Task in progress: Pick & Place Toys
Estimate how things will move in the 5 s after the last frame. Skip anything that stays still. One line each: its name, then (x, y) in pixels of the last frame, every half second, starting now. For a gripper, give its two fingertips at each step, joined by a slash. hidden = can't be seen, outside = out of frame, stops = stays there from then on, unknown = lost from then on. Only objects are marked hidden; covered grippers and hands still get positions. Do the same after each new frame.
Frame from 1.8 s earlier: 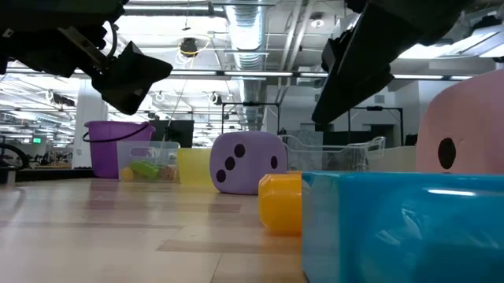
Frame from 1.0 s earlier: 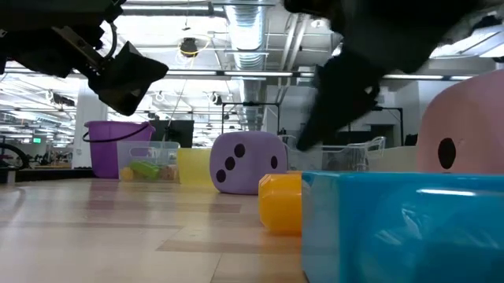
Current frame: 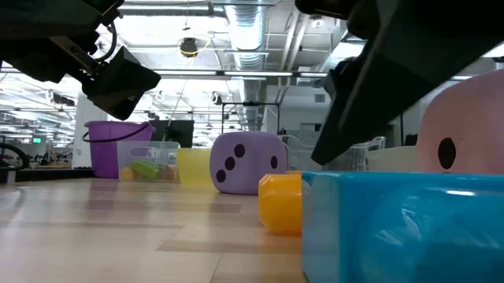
orange toy block: (324, 204) (329, 182) (321, 179) (305, 189) (288, 199) (278, 203) (280, 204) (291, 181) (286, 116) (302, 44) (356, 19)
robot's left gripper: (158, 80)/(105, 26) (158, 80)/(105, 26) (158, 80)/(105, 25) (159, 80)/(105, 25) (158, 80)/(105, 25) (158, 80)/(106, 25) (154, 86)/(99, 33) (152, 94)/(96, 44) (152, 94)/(96, 44) (151, 95)/(96, 46) (149, 98)/(100, 41)
robot's right gripper: (348, 134)/(319, 159) (360, 157)/(331, 171) (345, 157)/(326, 172) (318, 147)/(319, 171) (295, 149)/(310, 180) (308, 163)/(320, 194) (276, 233)/(299, 240) (283, 203)/(281, 206) (271, 105)/(274, 115) (275, 32)/(282, 49) (350, 8)/(353, 16)

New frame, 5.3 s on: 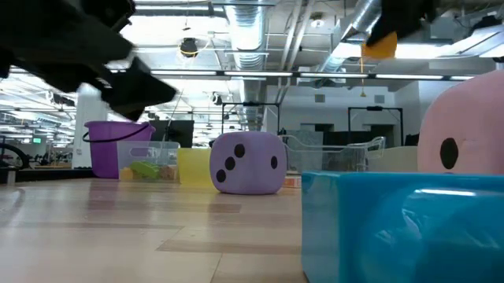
orange toy block: (380, 43) (421, 102) hidden hidden hidden hidden hidden hidden hidden hidden hidden
long blue toy block: (417, 232) (417, 232) (417, 232) (417, 232) (417, 232) (417, 232) (420, 232) (433, 230) (445, 229) (452, 231) (455, 237)
robot's left gripper: (178, 95)/(142, 58) (221, 112)/(218, 97) (225, 117)/(227, 104) (230, 104)/(228, 78) (239, 35)/outside (269, 59)/outside (333, 145)/(392, 115) (335, 179)/(400, 163) (316, 176)/(362, 180) (323, 230)/(358, 265) (343, 237)/(385, 278)
robot's right gripper: (369, 45)/(380, 48) (401, 102)/(425, 101) (399, 110)/(431, 107) (351, 55)/(364, 74) (357, 13)/(364, 55) (323, 15)/(338, 62) (315, 19)/(333, 57) (321, 25)/(337, 69) (325, 24)/(341, 72) (325, 33)/(341, 77) (321, 36)/(338, 78)

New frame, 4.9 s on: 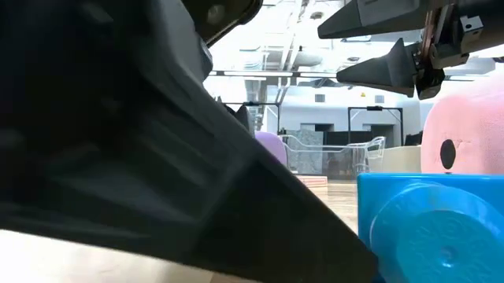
long blue toy block: (450, 236) (465, 238) (464, 236) (463, 234) (463, 234) (465, 234) (467, 234) (472, 226) (468, 154) (386, 2) hidden
robot's left gripper: (330, 235)/(364, 278) (364, 201)/(433, 191) (367, 185)/(447, 158) (384, 143)/outside (438, 186)/outside (413, 230)/outside (405, 224)/outside (412, 227)/outside (382, 165)/(458, 166) (316, 8)/outside outside
robot's right gripper: (321, 36)/(338, 78) (321, 36)/(338, 78) (317, 38)/(334, 80) (313, 40)/(331, 82) (313, 41)/(331, 83) (314, 42)/(332, 83) (314, 42)/(332, 83) (314, 42)/(332, 83) (321, 9)/(335, 61) outside outside

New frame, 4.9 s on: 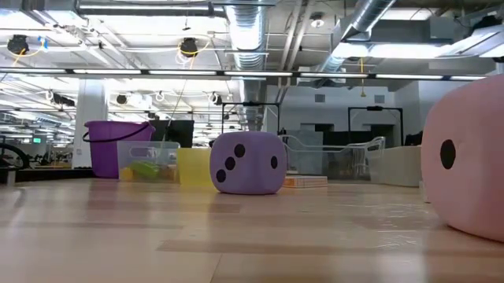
long blue toy block: hidden (248, 0) hidden hidden hidden hidden (285, 2) (315, 5) (354, 5) (401, 69) (418, 91)
robot's left gripper: outside (198, 8)/outside outside outside outside outside (178, 50)/(158, 22) (189, 59)/(186, 46) (181, 97)/(183, 95) (184, 96)/(188, 92) (189, 91)/(195, 84)
robot's right gripper: outside outside outside outside outside outside outside outside outside (407, 61)/(418, 62) (423, 85)/(435, 82)

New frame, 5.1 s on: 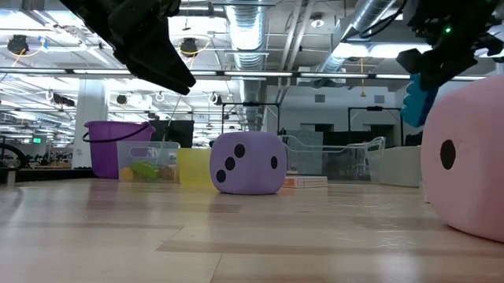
robot's left gripper: (189, 91)/(195, 84) (189, 91)/(195, 84) (192, 89)/(198, 80) (205, 74)/(211, 53) (191, 52)/(180, 14) (196, 53)/(200, 30) (207, 65)/(218, 47) (211, 65)/(217, 52) (214, 63)/(215, 60) (243, 73)/(242, 60) (289, 97)/(295, 85)
robot's right gripper: (424, 87)/(436, 84) (406, 98)/(423, 92) (387, 102)/(399, 95) (354, 67)/(363, 73) (317, 81)/(327, 96) (301, 57)/(311, 75) (297, 60)/(307, 78) (274, 106)/(283, 113) (262, 91)/(276, 98) (262, 97)/(276, 99) (311, 49)/(321, 61)

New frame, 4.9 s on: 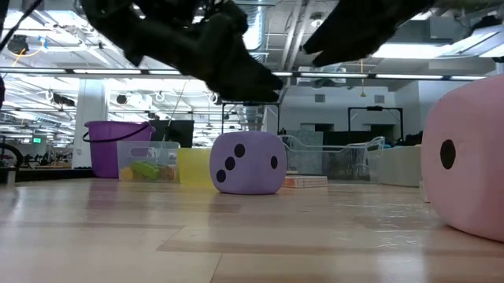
purple foam die: (248, 163) (247, 163) (212, 158) (200, 159) (194, 161) stops
robot's left gripper: (276, 97)/(280, 86) (306, 145)/(314, 142) (256, 164)/(262, 170) (251, 117)/(257, 115) (210, 66)/(213, 58) (190, 60)/(195, 55) (181, 110)/(185, 110) (161, 137)/(164, 139) (166, 137)/(168, 135) (180, 129)/(182, 121) (175, 143)/(175, 136)
robot's right gripper: (304, 52)/(313, 65) (311, 73)/(322, 75) (308, 76)/(321, 78) (281, 52)/(294, 58) (235, 140)/(241, 134) (242, 141)/(249, 138) (262, 147)/(266, 154) (232, 184)/(242, 185) (235, 195)/(248, 193) (222, 194)/(238, 190) (218, 190)/(233, 188)

